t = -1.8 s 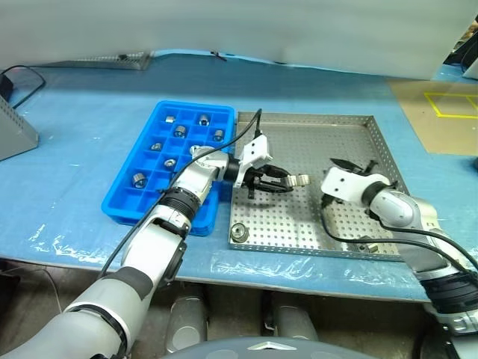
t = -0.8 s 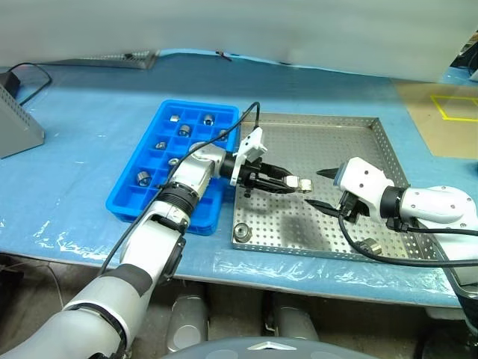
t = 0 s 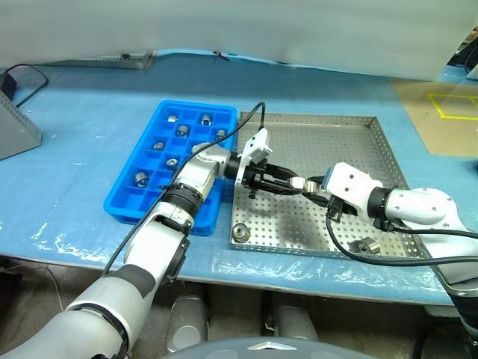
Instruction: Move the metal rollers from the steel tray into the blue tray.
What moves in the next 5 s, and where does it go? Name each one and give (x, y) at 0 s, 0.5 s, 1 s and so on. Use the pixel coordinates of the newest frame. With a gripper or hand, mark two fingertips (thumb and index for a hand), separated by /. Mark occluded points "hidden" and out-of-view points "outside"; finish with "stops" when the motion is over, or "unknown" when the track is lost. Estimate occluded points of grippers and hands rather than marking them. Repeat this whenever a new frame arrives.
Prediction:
metal roller: (297, 183) (297, 179) (295, 169) (278, 150) (249, 142) (209, 139) (162, 159) (163, 182) (172, 189) (171, 192) (163, 195)
metal roller: (311, 186) (320, 187) (330, 190) (328, 191) (321, 189) (319, 190) hidden hidden hidden hidden (326, 191)
metal roller: (172, 162) (171, 162) (173, 162) hidden hidden (171, 163) (187, 156) (187, 156) (188, 156) (190, 155) hidden
left gripper: (302, 191)/(299, 177) (301, 187)/(298, 173) (300, 176)/(296, 163) (284, 157)/(279, 144) (255, 149)/(250, 136) (214, 146)/(207, 134) (168, 165)/(161, 155) (168, 188)/(161, 178) (180, 188)/(172, 175) (200, 172)/(191, 154) (242, 178)/(236, 158)
right gripper: (302, 193)/(308, 179) (315, 192)/(319, 179) (327, 194)/(332, 182) (319, 199)/(329, 185) (313, 195)/(326, 178) (285, 155)/(302, 140) (239, 172)/(247, 152) (238, 179)/(246, 159) (241, 180)/(251, 160) (266, 183)/(278, 164) (313, 185)/(328, 171)

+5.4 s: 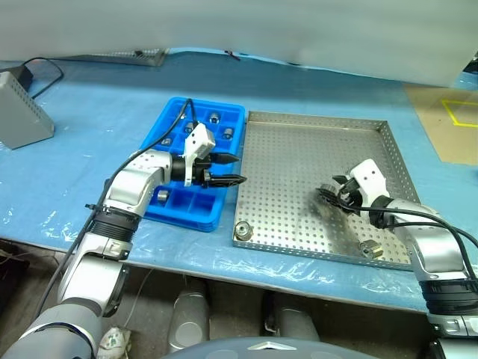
metal roller: (163, 196) (162, 196) (165, 195) (170, 193) (172, 191) (173, 190) hidden hidden hidden (163, 200) hidden
metal roller: (326, 191) (325, 190) (283, 162) (244, 149) (227, 152) (225, 160) hidden hidden hidden hidden hidden
metal roller: (367, 249) (367, 248) hidden hidden (379, 254) hidden (367, 250) (364, 246) (363, 245) (362, 252) (363, 253)
metal roller: (376, 251) (376, 250) hidden hidden (386, 257) hidden (376, 252) hidden hidden hidden hidden
metal roller: hidden hidden (182, 157) (186, 156) (188, 155) hidden hidden (173, 161) (171, 162) (178, 162) (178, 162)
left gripper: (247, 179)/(240, 159) (245, 178)/(238, 159) (217, 156)/(208, 137) (192, 146)/(180, 129) (191, 151)/(179, 135) (200, 151)/(188, 135) (256, 173)/(247, 155) (283, 190)/(277, 170) (286, 193)/(280, 173) (314, 187)/(307, 165) (293, 192)/(285, 172)
right gripper: (317, 189)/(332, 177) (313, 190)/(328, 180) (271, 165)/(282, 154) (233, 154)/(242, 142) (217, 157)/(228, 146) (221, 152)/(233, 136) (302, 189)/(316, 169) (345, 231)/(359, 210) (351, 241)/(366, 224) (351, 246)/(366, 229) (353, 246)/(368, 230)

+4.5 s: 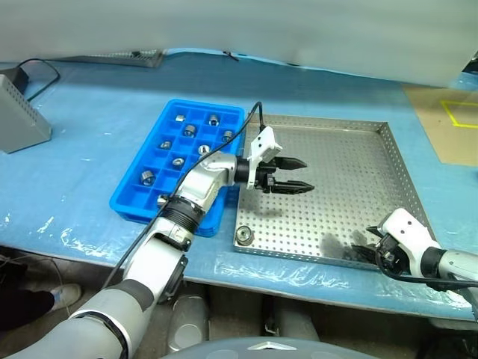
metal roller: (163, 200) hidden hidden hidden hidden hidden hidden hidden hidden hidden (172, 195)
metal roller: (362, 252) (363, 253) (364, 253) (367, 254) (370, 255) (365, 255) (355, 251) (346, 243) (338, 233) (321, 209) (295, 170)
metal roller: hidden hidden hidden (376, 256) (380, 258) hidden (368, 252) (358, 242) (350, 230) (332, 206) (306, 168)
metal roller: (244, 235) (245, 235) (246, 235) (246, 235) (246, 235) (252, 232) stops
metal roller: (178, 162) (178, 162) (179, 162) (184, 157) (229, 144) (278, 146) hidden hidden hidden hidden hidden
left gripper: (314, 187)/(307, 165) (293, 192)/(285, 172) (272, 197)/(263, 179) (257, 202)/(247, 184) (263, 204)/(252, 186) (290, 174)/(279, 162) (326, 93)/(317, 97) (287, 123)/(278, 126) (270, 134)/(262, 137) (269, 138)/(260, 137) (270, 152)/(260, 141)
right gripper: (351, 246)/(366, 229) (353, 246)/(368, 230) (355, 246)/(370, 232) (358, 245)/(374, 232) (363, 244)/(378, 233) (363, 251)/(375, 240) (364, 251)/(373, 241) (354, 240)/(362, 230) (344, 228)/(352, 218) (327, 202)/(336, 194) (302, 164)/(312, 155)
human hand: outside outside outside (182, 157)/(192, 157) (233, 123)/(238, 139) (216, 97)/(215, 113) (82, 120)/(76, 114) outside outside outside outside

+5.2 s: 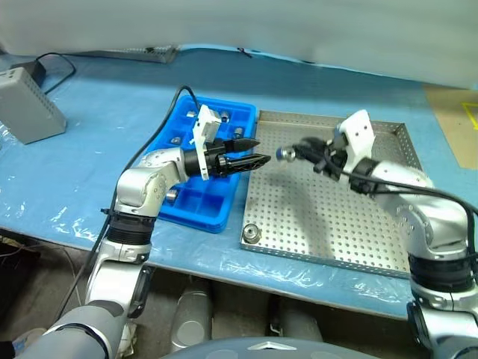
metal roller: (285, 154) (279, 141) (277, 133) (274, 127) (283, 114) (283, 119) (282, 123) (284, 130) (295, 124) (307, 115) (296, 120)
metal roller: (296, 153) (291, 139) (289, 130) (287, 125) (296, 114) (296, 118) (294, 121) (295, 125) (307, 120) (319, 112) (308, 116)
left gripper: (271, 158)/(260, 142) (286, 136)/(276, 123) (285, 124)/(274, 113) (273, 93)/(261, 85) (282, 116)/(270, 111) (280, 122)/(271, 119) (283, 122)/(274, 118) (286, 125)/(279, 121) (282, 124)/(274, 121) (279, 124)/(268, 121) (290, 129)/(275, 124)
right gripper: (292, 148)/(302, 139) (285, 136)/(295, 126) (283, 126)/(293, 116) (282, 121)/(292, 111) (290, 108)/(301, 98) (291, 112)/(302, 103) (289, 115)/(300, 106) (289, 117)/(299, 108) (301, 114)/(310, 104) (315, 108)/(324, 99) (303, 109)/(315, 99)

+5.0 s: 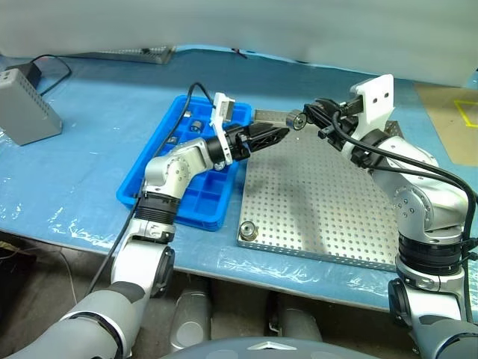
metal roller: (296, 120) (290, 121) (286, 125) (283, 128) (283, 129) (282, 129) (278, 126) (270, 119) (238, 126) (210, 152) (190, 172)
metal roller: (308, 116) (301, 117) (297, 120) (294, 123) (294, 123) (293, 123) (299, 125) (314, 130) (313, 137) (304, 142) (296, 148)
left gripper: (290, 129)/(275, 124) (294, 129)/(282, 124) (294, 128)/(284, 122) (291, 130)/(284, 123) (292, 130)/(284, 123) (291, 129)/(284, 122) (286, 125)/(280, 119) (278, 118)/(270, 113) (246, 125)/(238, 120) (218, 155)/(211, 146) (200, 171)/(192, 161)
right gripper: (303, 109)/(315, 99) (297, 110)/(309, 99) (291, 113)/(302, 103) (288, 117)/(299, 107) (288, 117)/(299, 107) (287, 116)/(298, 107) (293, 118)/(304, 110) (307, 126)/(318, 118) (305, 134)/(317, 125) (296, 140)/(307, 132) (288, 146)/(298, 138)

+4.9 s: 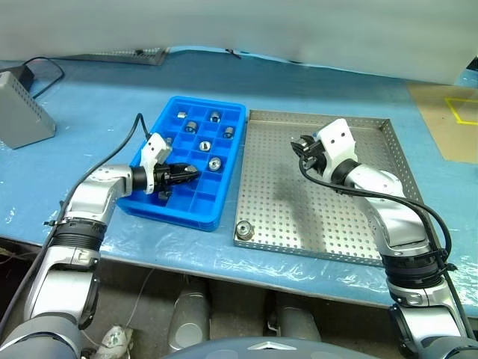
metal roller: (164, 194) (163, 195) (160, 196) (168, 192) (173, 190) (177, 189) (169, 191) stops
metal roller: (214, 163) (213, 164) (211, 164) (219, 163) (225, 162) (228, 162) (220, 162) (218, 162) (219, 162) (219, 162) hidden
metal roller: (191, 171) (187, 178) (184, 184) (191, 181) (196, 180) (200, 179) (192, 180) stops
metal roller: (299, 146) (287, 155) (259, 164) (220, 183) (209, 198) (215, 202) (209, 203) stops
metal roller: (244, 230) (243, 230) (241, 230) (246, 230) (251, 230) (253, 230) (246, 229) (245, 228) (249, 227) (251, 222) (273, 200)
left gripper: (199, 175)/(192, 165) (200, 156)/(192, 143) (202, 161)/(194, 143) (191, 168)/(183, 151) (184, 165)/(174, 148) (205, 161)/(195, 145) (224, 163)/(218, 145) (225, 168)/(219, 150) (225, 170)/(218, 153) (226, 169)/(219, 152) (233, 162)/(225, 149)
right gripper: (291, 144)/(301, 136) (278, 153)/(287, 143) (250, 162)/(257, 151) (212, 180)/(216, 170) (200, 192)/(206, 180) (235, 169)/(245, 154) (249, 217)/(257, 195) (248, 234)/(255, 212) (243, 233)/(251, 213) (243, 229)/(251, 212) (267, 208)/(277, 194)

